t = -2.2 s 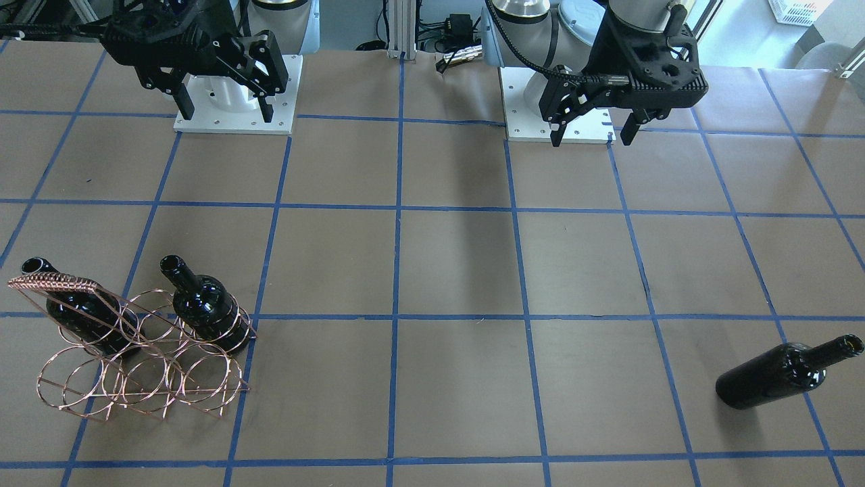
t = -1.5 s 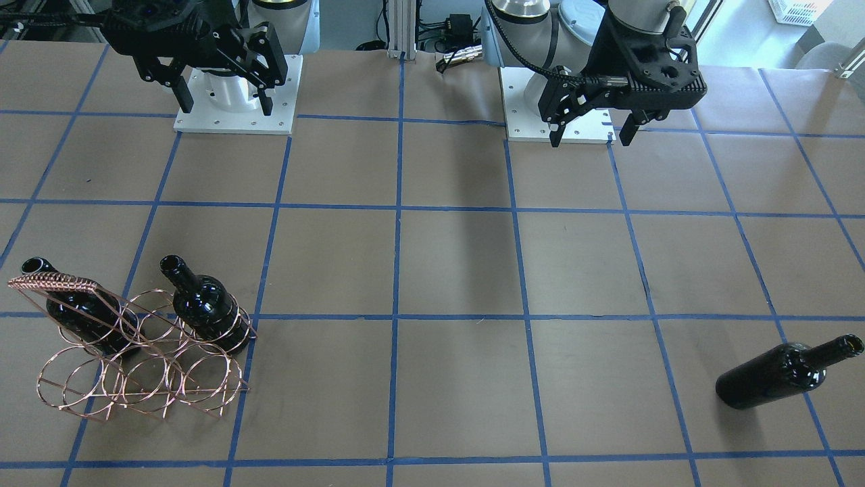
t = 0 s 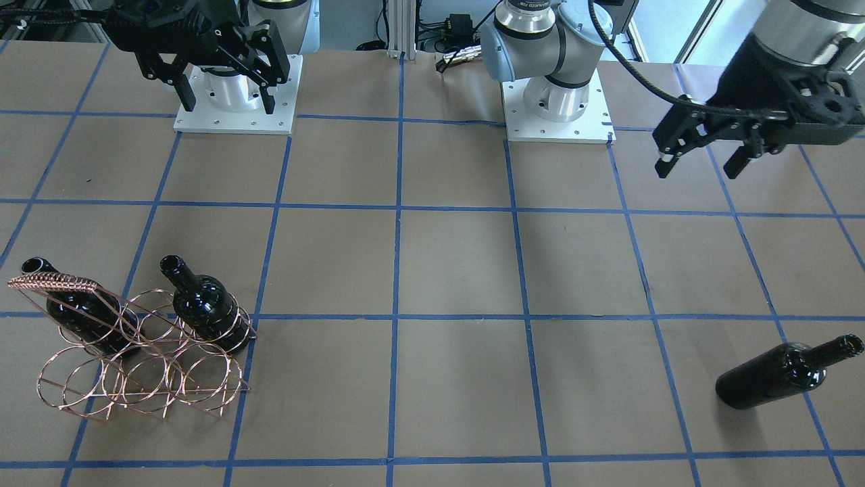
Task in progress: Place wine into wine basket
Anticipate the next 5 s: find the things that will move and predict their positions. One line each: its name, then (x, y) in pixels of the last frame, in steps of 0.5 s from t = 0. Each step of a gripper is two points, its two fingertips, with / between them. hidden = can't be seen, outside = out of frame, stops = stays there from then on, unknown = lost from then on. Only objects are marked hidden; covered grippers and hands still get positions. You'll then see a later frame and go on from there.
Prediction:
dark wine bottle: (783, 372) (783, 372) (783, 372) (783, 372) (783, 372) (783, 372) (783, 372) (778, 365) (770, 354) (731, 335) (632, 302)
robot's left gripper: (725, 174)/(662, 174) (822, 232)/(761, 235) outside/(805, 284) outside/(812, 329) (856, 352)/(803, 349) (847, 358)/(802, 356) (842, 359)/(805, 359) (834, 360)/(809, 360) (831, 352)/(811, 352) (786, 321)/(764, 321) (646, 284)/(625, 285)

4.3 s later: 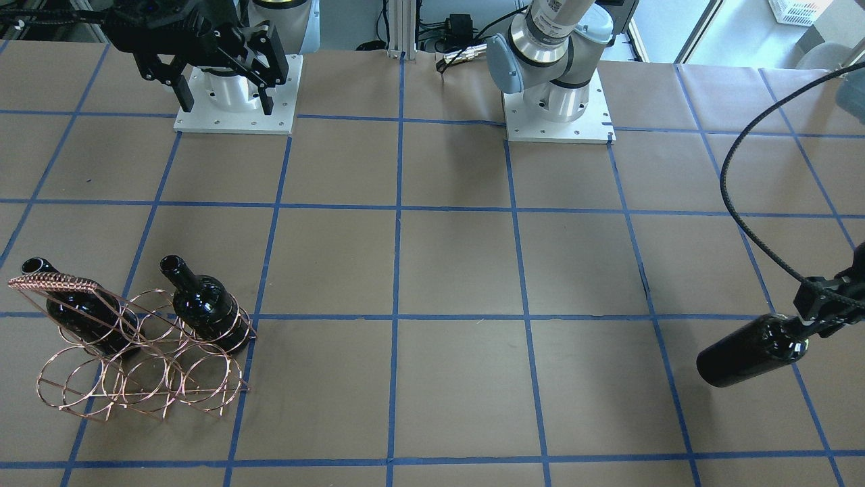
dark wine bottle: (765, 346) (666, 313) (567, 280) (487, 253) (481, 246) (476, 238) stops
robot's left gripper: (815, 331)/(794, 331) (694, 298)/(673, 299) (555, 256)/(534, 257) (511, 231)/(491, 231) (500, 222)/(481, 221) (497, 223)/(478, 222) (494, 221)/(474, 221) (493, 223)/(474, 222) (494, 223)/(473, 223) (517, 209)/(461, 210) (567, 177)/(503, 181)

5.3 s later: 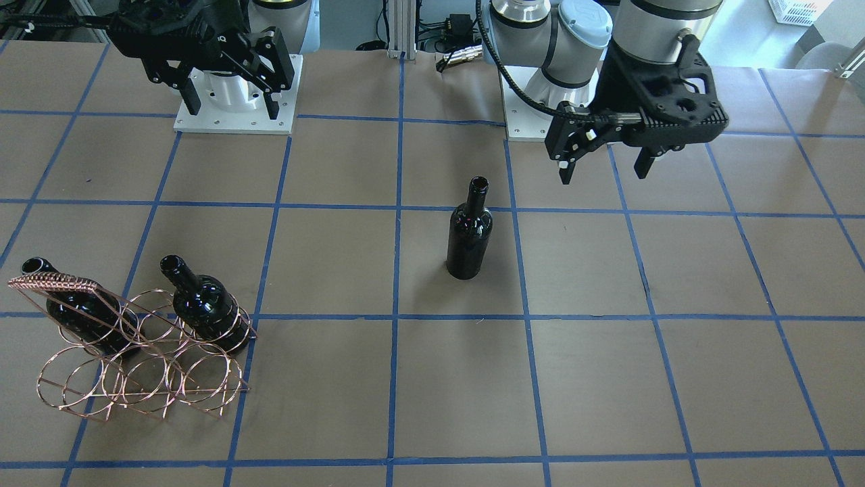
robot's left gripper: (633, 174)/(565, 179) (704, 173)/(635, 179) (711, 173)/(643, 177) (709, 172)/(640, 174) (703, 173)/(635, 174) (698, 173)/(632, 174) (697, 173)/(631, 174) (697, 174)/(631, 174) (698, 174)/(631, 174) (691, 174)/(625, 173) (686, 176)/(620, 173)
robot's right gripper: (276, 117)/(204, 113) (311, 150)/(242, 145) (430, 191)/(367, 183) (494, 195)/(435, 184) (502, 206)/(447, 196) (493, 216)/(456, 209) (486, 218)/(467, 215) (482, 217)/(474, 216) (502, 213)/(459, 206) (501, 202)/(462, 196) (491, 202)/(472, 199)

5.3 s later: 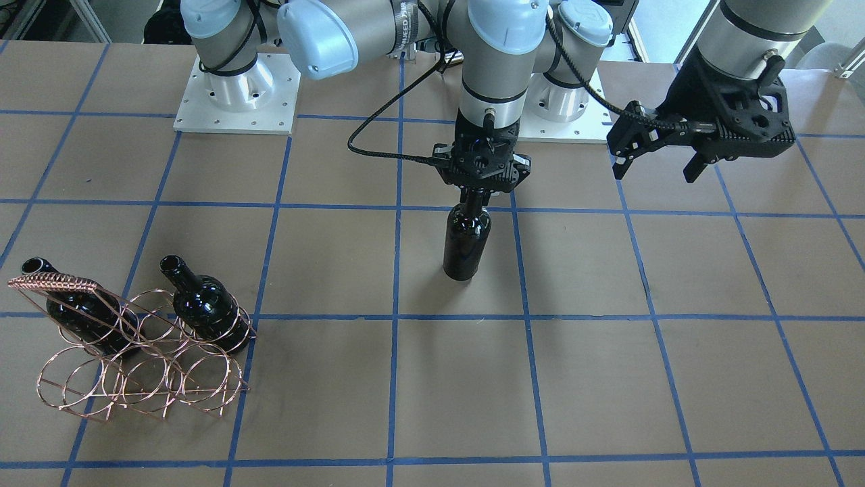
dark wine bottle: (468, 234) (349, 214) (231, 194) (150, 183) (122, 195) (117, 228) (113, 257) (113, 274) (118, 281) (122, 287) (128, 297)
robot's left gripper: (684, 177)/(619, 174) (682, 178)/(618, 175) (677, 179)/(613, 177) (660, 170)/(596, 170) (627, 157)/(562, 156) (616, 156)/(550, 154) stops
robot's right gripper: (484, 199)/(465, 196) (397, 161)/(375, 158) (235, 148)/(209, 146) (146, 137)/(118, 135) (119, 144)/(90, 142) (114, 177)/(85, 175) (101, 214)/(72, 213) (101, 228)/(73, 227) (97, 239)/(69, 238) (104, 247)/(77, 246) (117, 262)/(91, 261)

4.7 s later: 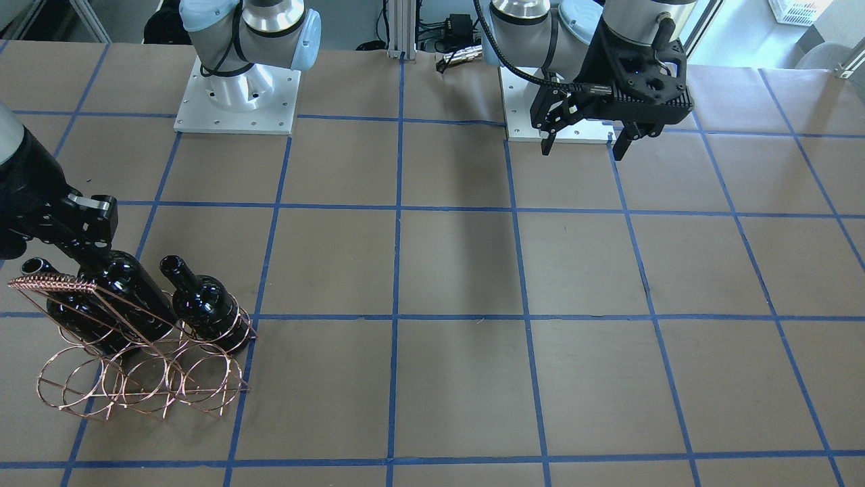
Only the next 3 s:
dark wine bottle: (124, 291) (132, 304) (137, 313) stops
robot's right gripper: (110, 252)/(84, 251) (121, 270)/(96, 270) (129, 286)/(105, 285) (131, 285)/(103, 284) (138, 226)/(67, 223) (168, 120)/(90, 115) (204, 111)/(129, 104)

